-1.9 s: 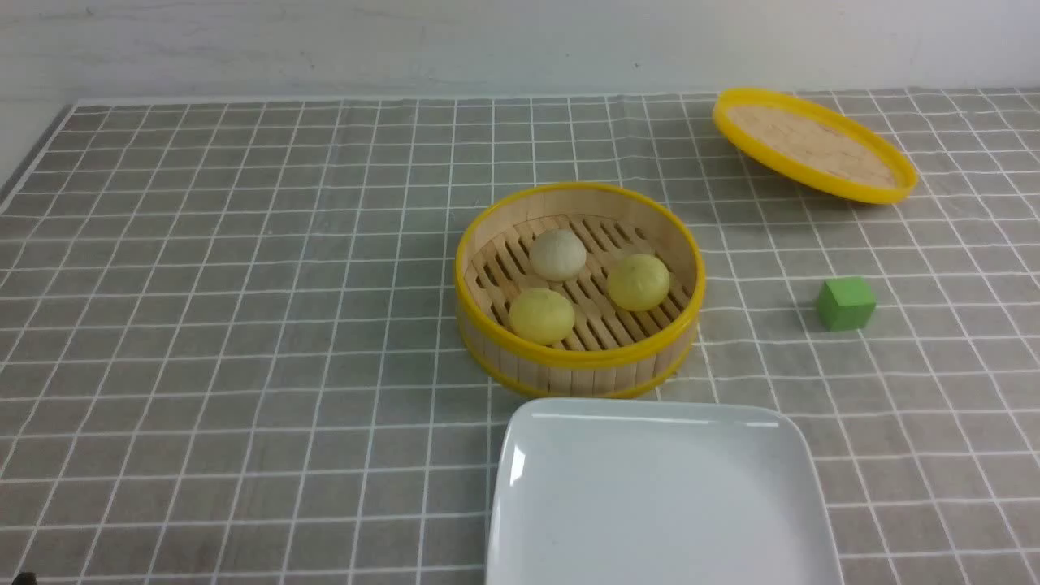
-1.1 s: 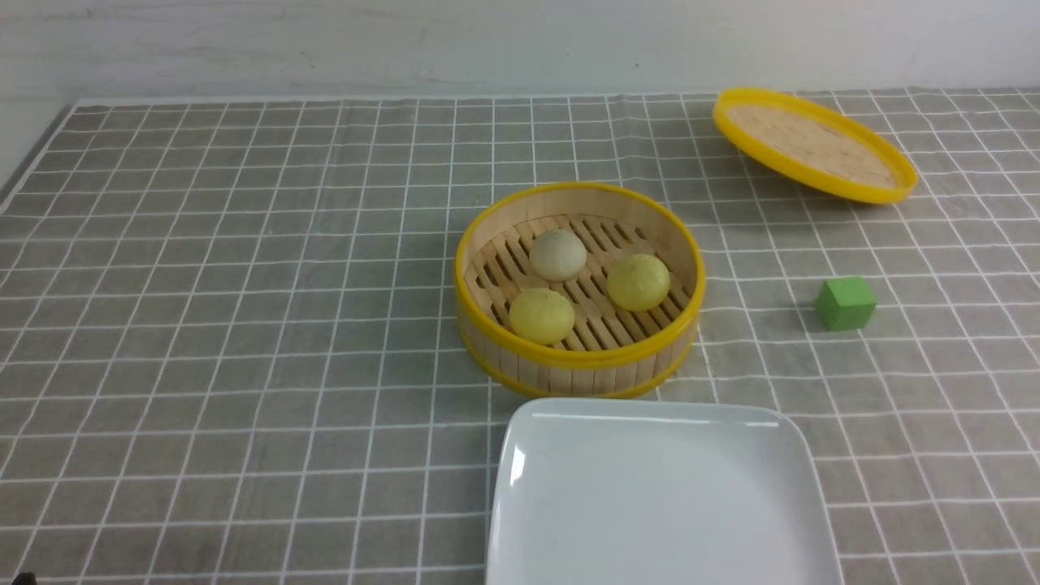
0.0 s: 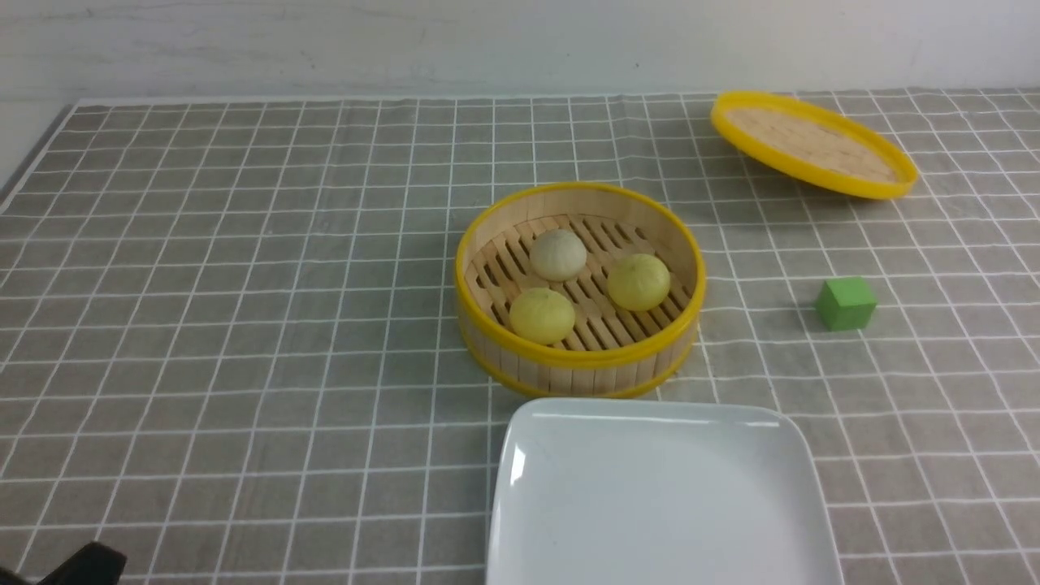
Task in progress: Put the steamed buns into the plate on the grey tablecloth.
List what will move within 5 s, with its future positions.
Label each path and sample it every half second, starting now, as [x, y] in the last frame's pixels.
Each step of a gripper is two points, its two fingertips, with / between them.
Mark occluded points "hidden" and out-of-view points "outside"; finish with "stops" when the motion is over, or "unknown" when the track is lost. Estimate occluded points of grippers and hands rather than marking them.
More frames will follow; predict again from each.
yellow steamed bun: [639, 281] [639, 281] [639, 281] [639, 281] [639, 281] [660, 254] [691, 313] [719, 442] [731, 522] stops
robot's left gripper: outside/[100, 563] [96, 556]/[90, 528] outside [133, 568]/[134, 568] [154, 531]/[157, 530] [157, 513]/[161, 511] [154, 514]/[161, 511] [174, 468]/[189, 462] [265, 331]/[311, 313] [507, 254]/[552, 252] [526, 306]/[565, 307]
robot's right gripper: outside outside outside [808, 404]/[810, 404] [647, 262]/[683, 249] [637, 274]/[648, 268] [771, 366]/[775, 365] [708, 516]/[744, 504] [923, 379]/[926, 378] outside outside

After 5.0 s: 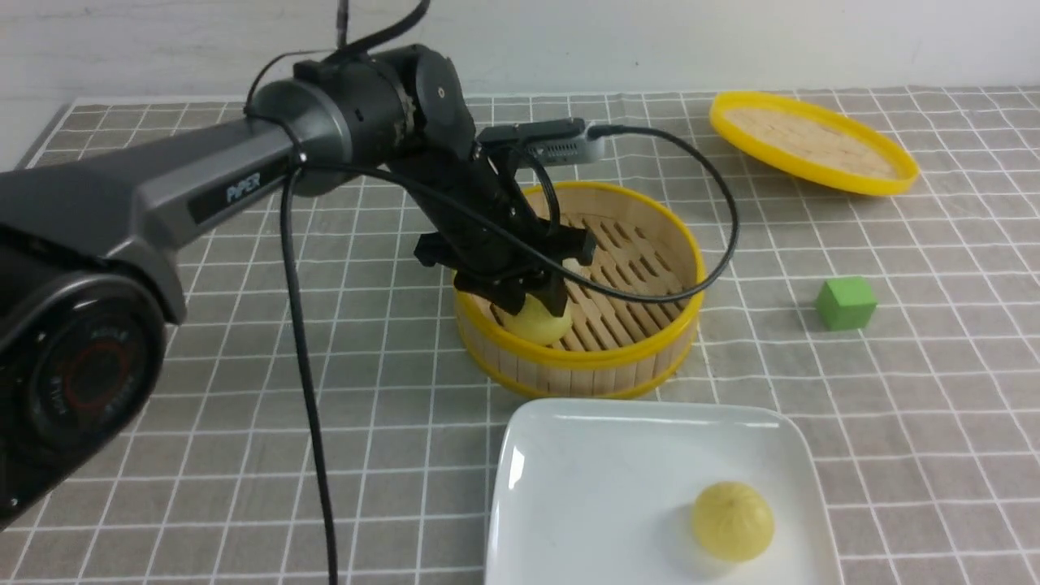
yellow steamed bun: [538, 315] [501, 239] [512, 311] [557, 484] [569, 515] stops
white steamed bun: hidden [557, 253] hidden hidden [557, 253] [556, 242] [594, 384] hidden [658, 575] stops
robot's left gripper: [526, 306]/[565, 307] [523, 257]/[525, 257] [520, 408]/[523, 408] [554, 448]/[606, 462] [513, 228]/[574, 230] [556, 254]/[570, 255] [542, 141]/[546, 141] [655, 577]/[660, 580] [652, 554]/[699, 576] [636, 480]/[699, 507] [568, 351]/[569, 351]

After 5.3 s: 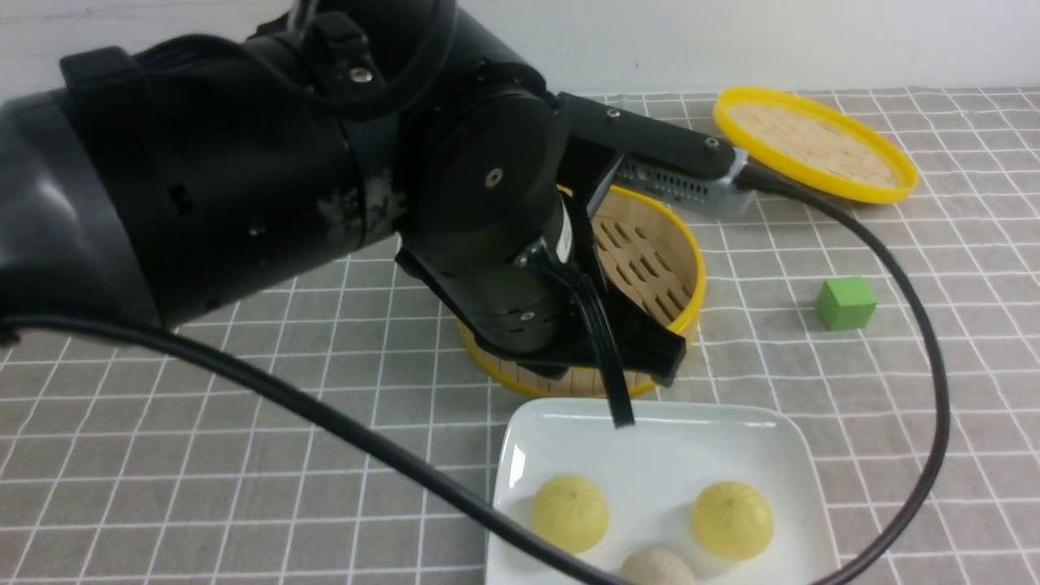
robot's left gripper: [564, 353]/[565, 353] [554, 355]/[555, 355] [543, 350]/[546, 351] [479, 278]/[484, 280] [149, 310]/[155, 312] [266, 496]/[271, 498] [294, 522]/[300, 525] [253, 486]/[260, 492] [63, 506]/[77, 507] outside outside

